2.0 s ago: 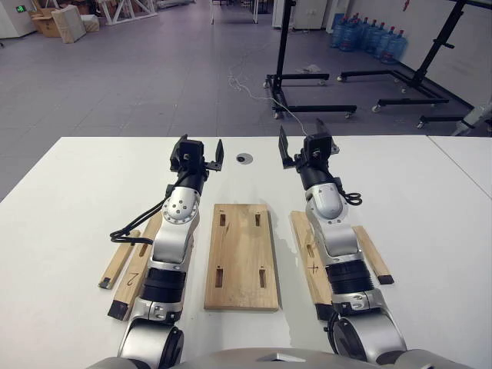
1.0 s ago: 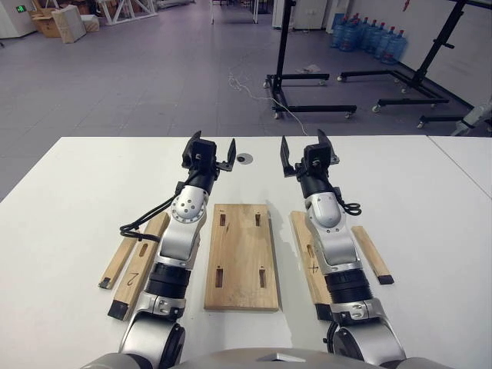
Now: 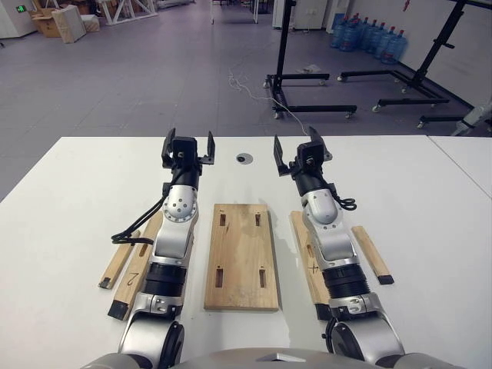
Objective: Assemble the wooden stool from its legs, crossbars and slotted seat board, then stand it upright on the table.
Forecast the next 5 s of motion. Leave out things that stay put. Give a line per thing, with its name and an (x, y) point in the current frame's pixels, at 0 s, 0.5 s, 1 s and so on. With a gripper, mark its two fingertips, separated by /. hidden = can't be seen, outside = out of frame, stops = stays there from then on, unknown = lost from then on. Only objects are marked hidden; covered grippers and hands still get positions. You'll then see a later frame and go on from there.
short wooden crossbar: (372, 254) (372, 254) (372, 254) (372, 254) (350, 204) (254, 155) (226, 148) (219, 152) (214, 157) (217, 161) (218, 161)
left gripper: (175, 128)/(210, 131) (161, 141)/(198, 142) (138, 157)/(176, 153) (137, 157)/(175, 153) (143, 161)/(177, 156) (175, 157)/(200, 149) (190, 153)/(210, 145) (199, 149)/(216, 143) (207, 147)/(221, 142) (210, 151)/(224, 148) (211, 152)/(226, 148)
right gripper: (275, 135)/(310, 126) (321, 143)/(354, 138) (361, 251)/(393, 248) (374, 270)/(391, 268) (349, 219)/(363, 218) (259, 176)/(272, 169) (232, 171)/(245, 162) (225, 176)/(237, 166) (221, 180)/(232, 170) (224, 183)/(235, 172) (228, 181)/(238, 171)

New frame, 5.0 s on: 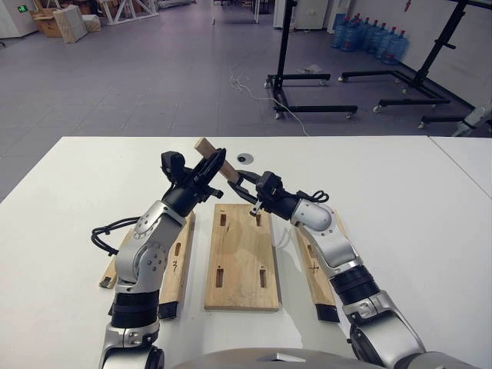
short wooden crossbar: (218, 161) (206, 156) (170, 181) (130, 216) (129, 233) (131, 235) (131, 237) (131, 237) (126, 237) stops
left gripper: (211, 152)/(226, 148) (198, 147)/(211, 143) (164, 172)/(177, 169) (125, 207)/(139, 204) (124, 224)/(138, 221) (128, 226)/(141, 223) (126, 228)/(139, 226) (124, 233)/(143, 231) (124, 191)/(145, 193) (113, 162)/(134, 161) (101, 155)/(121, 152)
right gripper: (228, 181)/(238, 171) (235, 183)/(252, 166) (266, 164)/(290, 154) (273, 172)/(298, 165) (274, 177)/(300, 169) (276, 178)/(302, 170) stops

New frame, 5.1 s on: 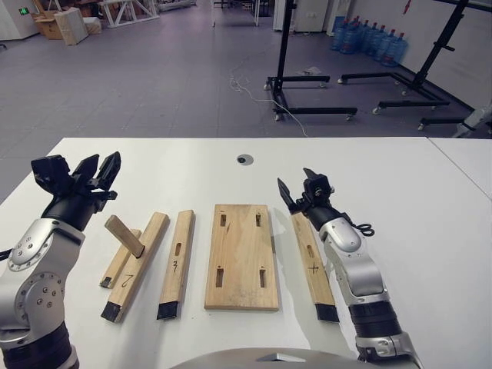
short wooden crossbar: (125, 237) (127, 236) (129, 236) (131, 236) (131, 235) (117, 235) (126, 235) (140, 231) (145, 178) (159, 165) (175, 165)
wooden leg marked 2: (137, 265) (137, 264) (138, 263) (138, 263) (138, 263) (141, 259) (145, 259) (152, 254) (177, 200) (202, 187) (225, 187)
left gripper: (99, 155)/(119, 151) (89, 149)/(110, 146) (78, 143)/(100, 140) (83, 170)/(108, 171) (113, 248)/(140, 255) (120, 260)/(150, 268) (124, 267)/(151, 272) (134, 265)/(157, 268) (162, 214)/(182, 216) (184, 203)/(202, 209) (204, 206)/(220, 216)
right gripper: (278, 178)/(304, 168) (278, 173)/(304, 163) (279, 169)/(305, 159) (282, 172)/(307, 162) (287, 185)/(313, 178) (285, 185)/(310, 177) (284, 184)/(310, 177) (284, 182)/(310, 174) (262, 163)/(277, 155) (250, 158)/(256, 150) (242, 158)/(242, 150)

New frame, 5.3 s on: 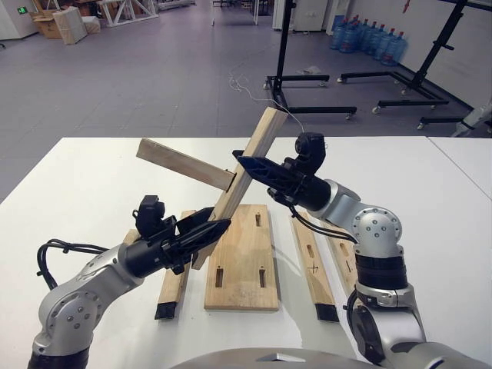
short wooden crossbar: (185, 165) (214, 154) (244, 151) (243, 170) (241, 179) (237, 184) (231, 186) (236, 184) stops
wooden leg marked 2: (239, 187) (268, 171) (285, 155) (283, 171) (280, 179) (274, 183) stops
left gripper: (215, 208)/(231, 221) (218, 204)/(227, 218) (196, 206)/(212, 216) (198, 211)/(213, 223) (200, 216)/(215, 229) (201, 221)/(216, 234) (201, 222)/(216, 236) (203, 224)/(218, 238) (203, 223)/(219, 237) (204, 224)/(220, 237) (192, 219)/(212, 229)
right gripper: (238, 158)/(233, 151) (265, 151)/(260, 140) (275, 151)/(278, 136) (272, 170)/(273, 154) (270, 179)/(269, 162) (264, 181)/(263, 165) (258, 181)/(257, 166) (262, 178)/(261, 155) (279, 129)/(285, 95) (277, 149)/(285, 118) (317, 97)/(346, 81)

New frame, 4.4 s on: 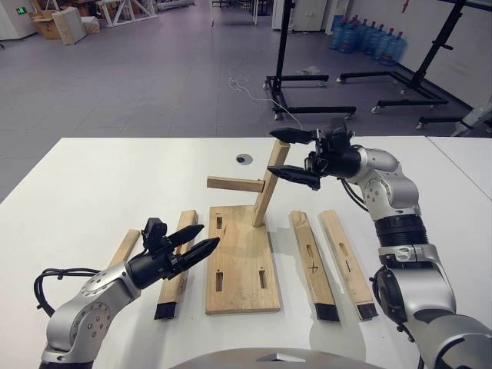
wooden leg marked 1: (347, 262) (347, 262) (347, 262) (347, 262) (345, 262) (343, 224) (325, 146) (241, 130) (208, 149) (208, 175) (203, 181)
left gripper: (204, 225)/(220, 238) (203, 221)/(221, 234) (148, 211)/(176, 211) (119, 201)/(153, 193) (127, 194)/(162, 188) (133, 189)/(167, 183) (149, 176)/(180, 176) (201, 166)/(225, 190) (213, 163)/(234, 193) (214, 163)/(228, 193) (212, 162)/(223, 190)
right gripper: (268, 168)/(270, 132) (317, 75)/(344, 59) (319, 182)/(351, 171) (325, 255)/(358, 247) (334, 269)/(362, 262) (336, 234)/(356, 228) (322, 161)/(339, 153) (253, 165)/(267, 146) (232, 191)/(241, 165) (235, 215)/(241, 187) (235, 216)/(242, 186)

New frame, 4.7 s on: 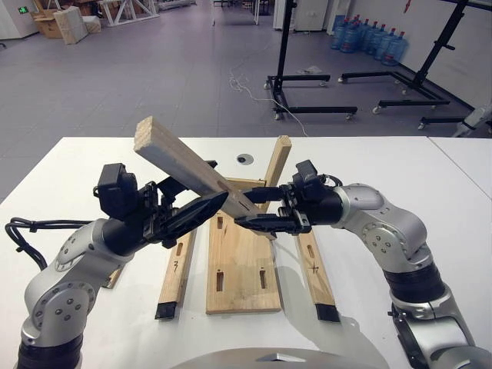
short wooden crossbar: (236, 184) (236, 184) (236, 184) (236, 184) (236, 184) (236, 184) (230, 187) (225, 187) stops
wooden leg marked 2: (271, 183) (271, 183) (271, 183) (271, 183) (271, 183) (271, 183) (264, 184) (258, 184) (259, 185) (260, 186) (262, 188)
wooden leg marked 1: (208, 181) (200, 181) (191, 181) (187, 194) (185, 193) (189, 194) (190, 200) (186, 200) stops
left gripper: (218, 162)/(228, 193) (208, 163)/(219, 188) (198, 163)/(209, 182) (193, 180)/(205, 196) (192, 182)/(202, 196) (197, 184)/(204, 200) (201, 192)/(203, 210) stops
right gripper: (234, 221)/(240, 192) (236, 213)/(243, 182) (239, 206)/(247, 172) (302, 125)/(340, 111) (312, 105)/(356, 96) (302, 115)/(343, 105) (300, 116)/(341, 106) (285, 95)/(327, 81) (270, 97)/(306, 73) (255, 106)/(285, 72) (240, 115)/(263, 70)

